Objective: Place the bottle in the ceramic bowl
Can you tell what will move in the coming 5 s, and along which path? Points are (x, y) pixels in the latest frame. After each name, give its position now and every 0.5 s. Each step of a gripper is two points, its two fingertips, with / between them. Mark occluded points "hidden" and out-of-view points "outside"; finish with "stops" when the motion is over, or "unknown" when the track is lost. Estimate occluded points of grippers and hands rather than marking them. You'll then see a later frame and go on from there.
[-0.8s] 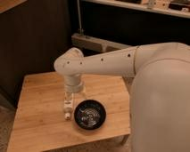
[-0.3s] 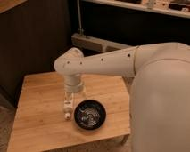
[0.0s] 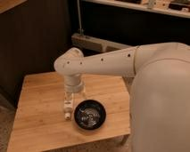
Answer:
clear bottle with white label and cap: (69, 103) (69, 103) (69, 103) (69, 103) (69, 103) (69, 103) (69, 103) (69, 103) (68, 103) (65, 103) (65, 99)
robot's right gripper: (66, 99)/(85, 97) (66, 99)/(85, 97) (66, 99)/(85, 97) (66, 99)/(85, 97) (61, 89)/(80, 89) (57, 87)/(74, 87) (57, 92)/(74, 92) (59, 93)/(75, 93) (58, 95)/(73, 94) (61, 95)/(66, 94) (62, 90)/(63, 90)

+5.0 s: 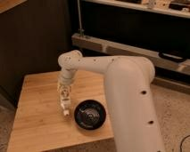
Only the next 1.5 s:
clear bottle with white label and cap: (65, 99) (76, 102) (85, 110) (86, 111)
robot's right gripper: (62, 90)/(63, 90) (73, 91)/(74, 91) (81, 96)/(82, 96) (78, 99)/(88, 98)

